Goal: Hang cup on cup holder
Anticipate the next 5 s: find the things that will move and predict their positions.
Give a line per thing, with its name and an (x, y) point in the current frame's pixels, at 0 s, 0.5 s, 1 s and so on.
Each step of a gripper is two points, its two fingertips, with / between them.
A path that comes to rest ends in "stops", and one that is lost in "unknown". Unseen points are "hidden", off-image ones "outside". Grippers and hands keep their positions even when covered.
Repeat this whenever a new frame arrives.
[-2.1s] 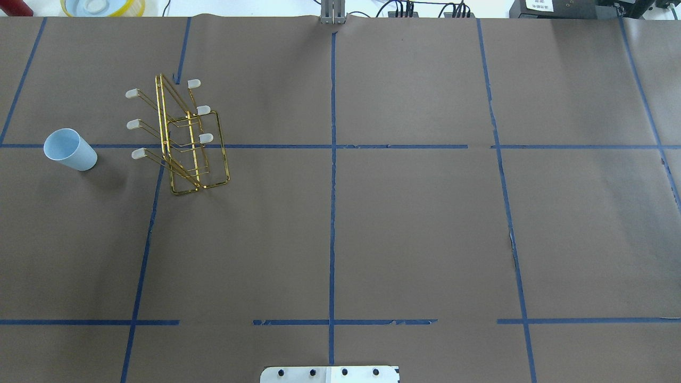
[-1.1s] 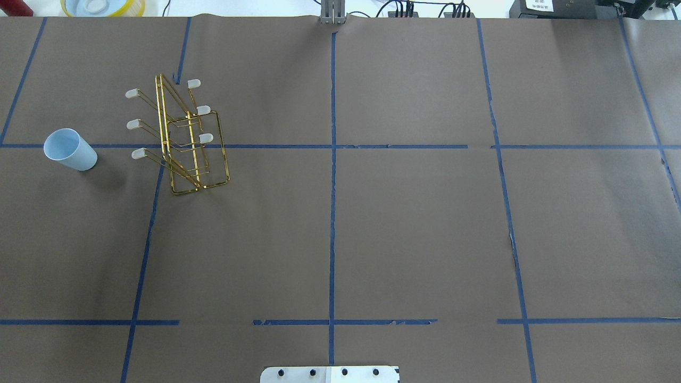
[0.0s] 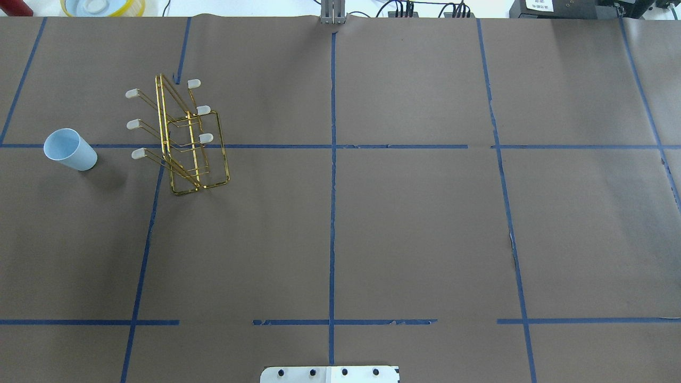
robot's left gripper: outside outside outside outside outside outside/(27, 98) outside/(19, 103) outside/(41, 129) (9, 158)/(51, 150) (19, 174)/(62, 170) (26, 179)/(69, 177)

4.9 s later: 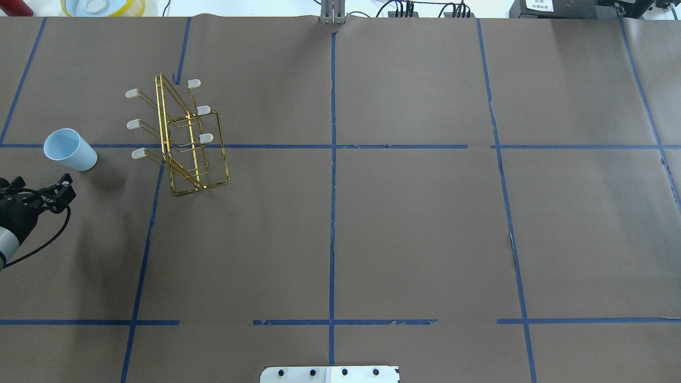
light blue cup: (70, 149) (70, 149) (70, 149) (70, 148) (70, 146) (72, 144) (72, 143) (71, 143) (71, 144) (71, 141) (66, 127)
robot's left gripper: (24, 179)/(68, 177) (30, 176)/(73, 174) (38, 161)/(80, 158) (46, 152)/(87, 149) (54, 146)/(94, 142) (60, 144)/(99, 140) (62, 144)/(97, 140) (65, 148)/(99, 144) (69, 151)/(101, 147) (72, 149)/(99, 146) (66, 135)/(93, 132)

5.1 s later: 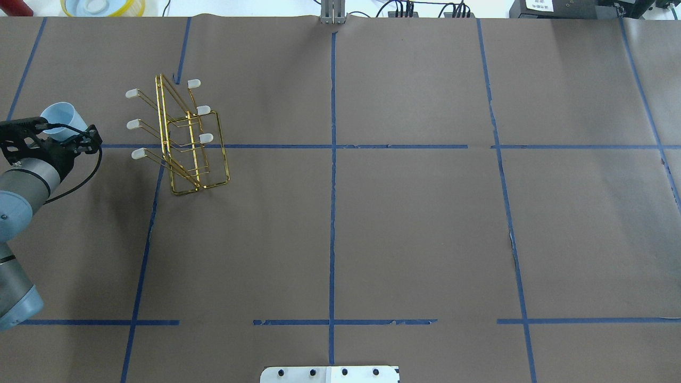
light blue cup: (65, 122) (59, 110) (40, 108) (45, 111) (53, 123) (43, 122) (42, 125) (46, 133) (74, 145) (92, 147) (100, 147)
robot's left gripper: (67, 132)/(95, 129) (64, 118)/(94, 119) (41, 112)/(76, 120) (36, 109)/(73, 124) (33, 111)/(68, 132) (15, 94)/(42, 118) (7, 89)/(22, 111) (25, 100)/(24, 116) (63, 117)/(53, 130) (85, 121)/(71, 132) (96, 124)/(80, 134)

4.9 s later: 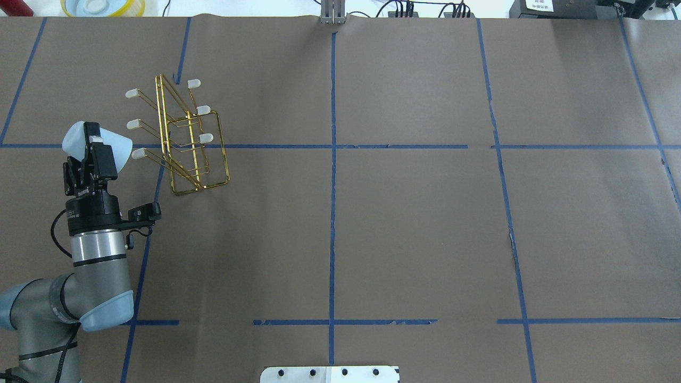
light blue cup: (98, 147) (105, 148) (111, 149) (122, 150) (131, 154) (137, 158) (143, 162) stops
robot's left gripper: (91, 123)/(76, 134) (104, 125)/(88, 135) (107, 127)/(90, 136) (116, 129)/(99, 138) (126, 133)/(109, 141) (130, 134)/(112, 142) (135, 136)/(110, 148) (121, 133)/(99, 146) (55, 127)/(48, 142) outside/(19, 143) outside/(27, 145)

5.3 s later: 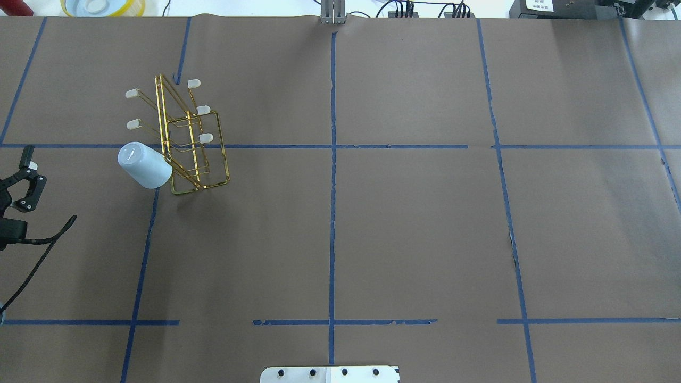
robot's left gripper: outside/(27, 145) outside/(50, 151) (37, 147)/(86, 172) (37, 147)/(76, 172) (27, 166)/(60, 189) outside/(32, 194) outside outside outside outside outside

